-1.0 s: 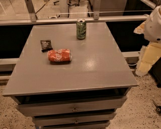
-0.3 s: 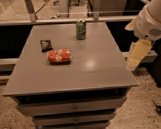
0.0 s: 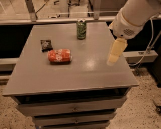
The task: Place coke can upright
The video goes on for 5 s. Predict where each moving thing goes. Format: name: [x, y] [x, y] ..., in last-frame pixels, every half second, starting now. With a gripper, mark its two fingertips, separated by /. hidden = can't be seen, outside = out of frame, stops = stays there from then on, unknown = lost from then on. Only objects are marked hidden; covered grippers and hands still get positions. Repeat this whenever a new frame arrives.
red Coca-Cola can: [60, 55] [60, 55] [60, 55] [60, 55] [60, 55] [60, 54] [60, 54] [62, 46] [66, 35] [74, 31] [81, 32]
robot gripper: [110, 64]/[109, 27] [89, 62]/[90, 29] [76, 60]/[78, 30] [66, 60]/[69, 32] [61, 60]/[64, 37] [59, 61]/[61, 43] [57, 61]/[58, 48] [59, 54]/[61, 41] [61, 42]/[65, 29] [70, 37]/[73, 24] [77, 38]/[80, 24]

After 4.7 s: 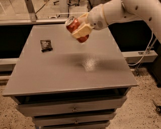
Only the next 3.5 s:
red Coca-Cola can: [77, 30] [83, 34] [85, 38] [85, 43] [85, 47] [88, 48] [90, 49] [90, 49]
robot gripper: [72, 36]/[75, 22] [79, 40]/[82, 25] [81, 44]/[84, 30] [81, 48]/[84, 34] [81, 52]/[84, 39] [84, 55]/[87, 38] [93, 60]/[95, 35] [102, 61]/[102, 32]

